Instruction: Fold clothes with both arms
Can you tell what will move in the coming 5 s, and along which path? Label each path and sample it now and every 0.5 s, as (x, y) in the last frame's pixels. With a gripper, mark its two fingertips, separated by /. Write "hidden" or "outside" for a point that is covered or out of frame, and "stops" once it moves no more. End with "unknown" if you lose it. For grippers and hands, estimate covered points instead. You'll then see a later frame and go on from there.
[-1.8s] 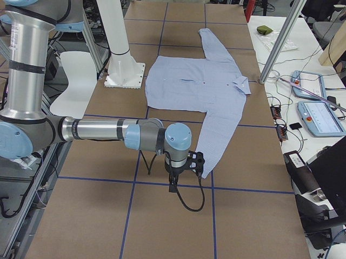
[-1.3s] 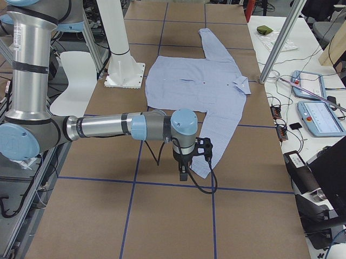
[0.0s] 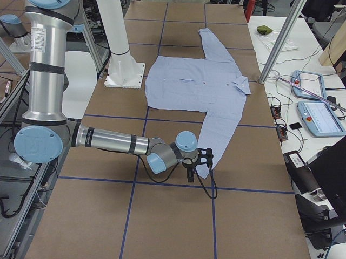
robot's right gripper: (192, 162)/(192, 178) (195, 162)/(195, 176) (194, 162)/(195, 174) stops

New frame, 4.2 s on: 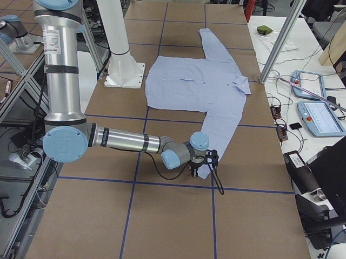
light blue long-sleeved shirt: (203, 90) (203, 90) (203, 90) (203, 90) (203, 90) (203, 89) (202, 87) (202, 84) (201, 82) stops
robot's right gripper: (193, 168)/(193, 174) (193, 168)/(193, 174) (193, 168)/(193, 174) (193, 170)/(193, 170) (195, 165)/(195, 165) (199, 144)/(199, 144) (208, 115)/(208, 115) (220, 78)/(220, 78) (221, 58)/(221, 58) (218, 55)/(218, 55) (215, 54)/(215, 54)

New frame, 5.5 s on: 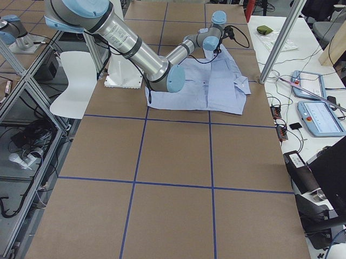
robot's left gripper: outside outside outside (205, 3)/(204, 7) (203, 15)/(204, 18) (200, 25)/(203, 28) (200, 27)/(202, 29) (200, 28)/(202, 30) (201, 29)/(202, 30) stops
robot's right gripper: (215, 53)/(215, 53) (209, 60)/(209, 61) (205, 54)/(209, 62) (208, 52)/(210, 61) (208, 62)/(210, 72) (206, 73)/(208, 82) (205, 74)/(207, 84) stops

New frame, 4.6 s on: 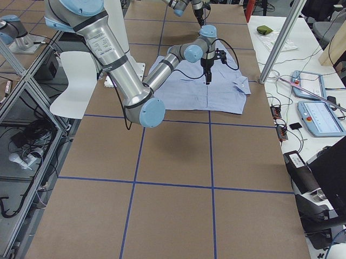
robot's left gripper: (202, 29)/(202, 30) (204, 28)/(204, 28) (212, 24)/(212, 24) (220, 27)/(220, 27) (225, 40)/(225, 40) (225, 49)/(225, 49) (220, 58)/(220, 58) (211, 79)/(211, 79) (199, 86)/(201, 87) (198, 77)/(201, 78) (195, 60)/(196, 62)
robot's right gripper: (205, 74)/(207, 84) (204, 79)/(207, 89) (201, 93)/(204, 103) (197, 111)/(201, 122) (197, 121)/(201, 134) (197, 124)/(201, 137) (197, 124)/(201, 137) (198, 124)/(201, 137) (199, 122)/(202, 135) (198, 115)/(201, 129) (187, 104)/(188, 117)

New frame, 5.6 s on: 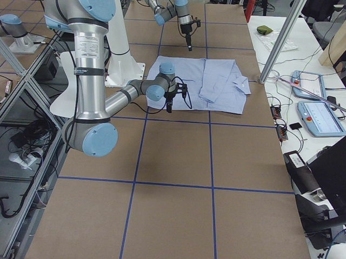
robot's left gripper: (189, 46)/(189, 49) (188, 44)/(188, 47) (188, 44)/(188, 47) (188, 44)/(188, 47) (188, 44)/(188, 47) (188, 44)/(188, 47) (188, 44)/(188, 48) (181, 46)/(180, 51) (168, 52)/(168, 56) (163, 55)/(163, 58) (163, 55)/(163, 58)
robot's right gripper: (166, 101)/(164, 111) (157, 99)/(155, 110) (154, 103)/(153, 111) (153, 105)/(152, 110) (152, 105)/(151, 110) (151, 106)/(150, 110) (150, 107)/(150, 107) (152, 104)/(152, 104) (155, 101)/(155, 101) stops

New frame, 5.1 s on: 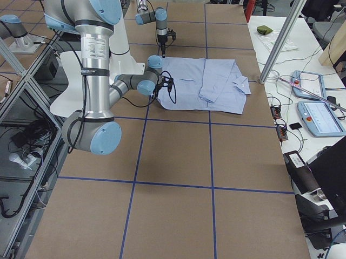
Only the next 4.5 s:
light blue long-sleeved shirt: (200, 85) (200, 85) (201, 85) (201, 85) (201, 85) (202, 85) (202, 83) (199, 82) (193, 80) (187, 78)
robot's left gripper: (163, 55)/(163, 58) (162, 55)/(163, 58) (162, 56)/(162, 59) (162, 57)/(162, 57) (163, 56)/(163, 56) (163, 55)/(163, 55) (163, 49)/(163, 49) (160, 45)/(160, 45) (156, 40)/(156, 41) (148, 31)/(148, 31)
robot's right gripper: (156, 98)/(156, 99) (157, 98)/(157, 98) (157, 99)/(157, 99) (158, 99)/(158, 99) (159, 99)/(159, 99) (161, 99)/(161, 99) (162, 96)/(162, 96) (159, 89)/(159, 89) (155, 85)/(155, 85) (146, 81)/(146, 81)

